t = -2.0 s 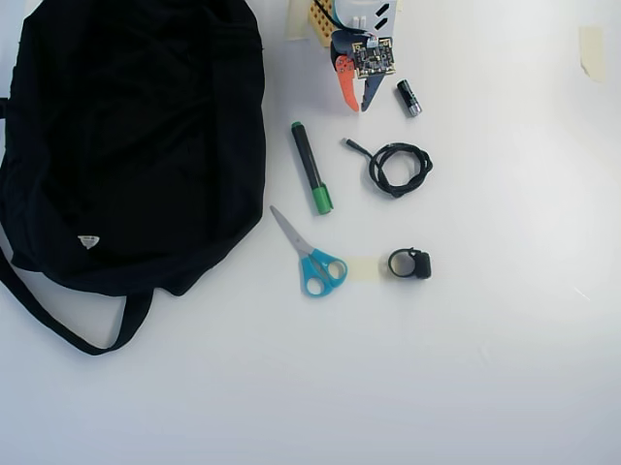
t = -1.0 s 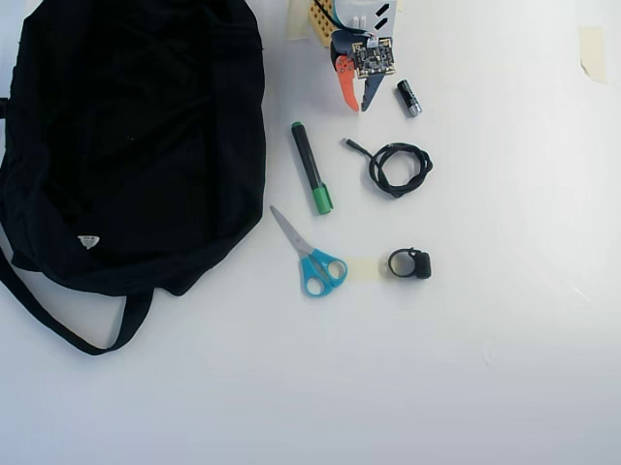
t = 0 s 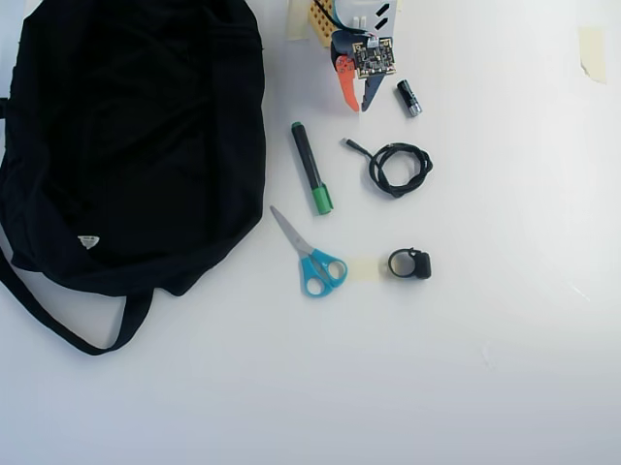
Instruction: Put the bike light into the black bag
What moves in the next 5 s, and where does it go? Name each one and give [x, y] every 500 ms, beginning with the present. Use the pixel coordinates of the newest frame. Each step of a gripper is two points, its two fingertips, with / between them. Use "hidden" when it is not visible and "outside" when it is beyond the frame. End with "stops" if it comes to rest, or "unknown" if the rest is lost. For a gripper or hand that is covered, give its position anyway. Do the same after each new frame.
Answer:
gripper: [365, 115]/[365, 115] [369, 126]/[369, 126] [379, 149]/[379, 149] [400, 175]/[400, 175] [408, 242]/[408, 242] [396, 252]/[395, 252] [389, 239]/[389, 239] [377, 175]/[377, 175] [380, 148]/[380, 148] [381, 148]/[381, 148] [379, 152]/[379, 152]

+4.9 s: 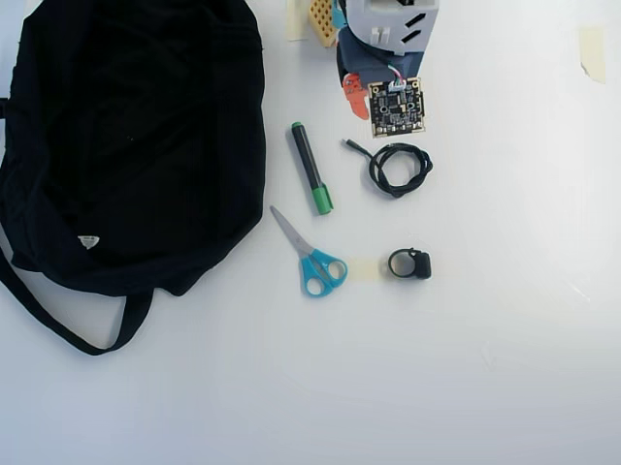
gripper: [377, 145]/[377, 145] [382, 186]/[382, 186] [427, 216]/[427, 216] [466, 224]/[466, 224] [464, 225]/[464, 225] [447, 259]/[447, 259] [449, 266]/[449, 266] [441, 269]/[438, 281] [431, 271]/[427, 286] [425, 274]/[421, 291] [422, 276]/[418, 292]

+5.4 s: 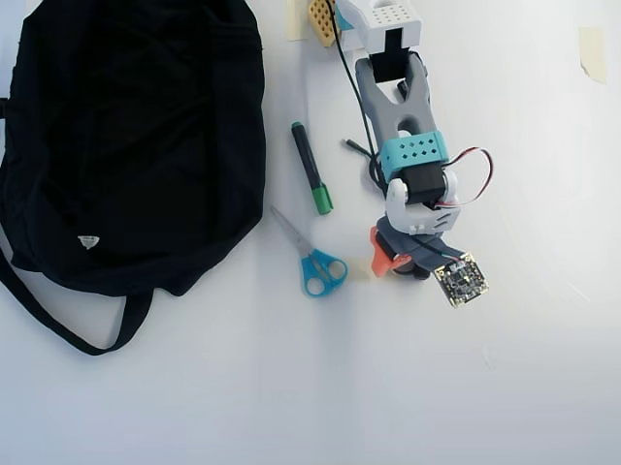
black bike light with ring strap: [409, 264] [409, 264] [409, 264] [410, 264] [412, 257] [414, 244] [417, 230] [419, 206] [396, 160] [337, 114] [228, 75]
gripper: [420, 276]/[416, 292] [417, 276]/[413, 292] [413, 277]/[408, 292] [411, 276]/[411, 277] [411, 275]/[411, 275] [417, 260]/[417, 260] [422, 260]/[421, 261] [423, 238]/[423, 238] [401, 178]/[401, 179] [333, 144]/[333, 144] [207, 91]/[207, 91]

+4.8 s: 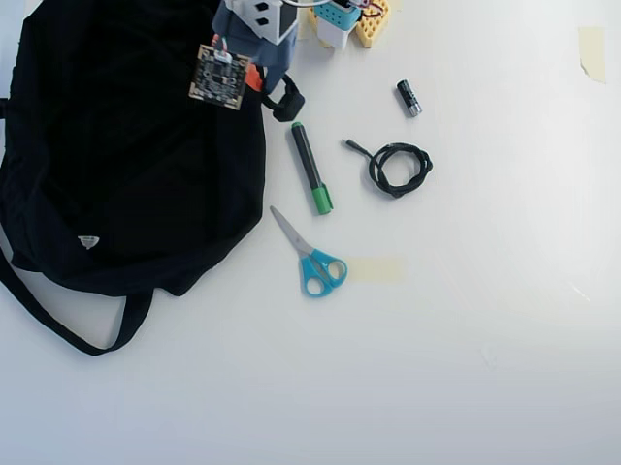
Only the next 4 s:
black bike light with ring strap: [283, 99] [146, 39] [145, 64] [145, 88] [145, 107] stops
gripper: [258, 120]/[258, 120] [114, 37]/[114, 37] [120, 60]/[86, 43] [278, 139]/[278, 139] [310, 123]/[309, 123] [341, 113]/[341, 113] [345, 116]/[345, 116] stops

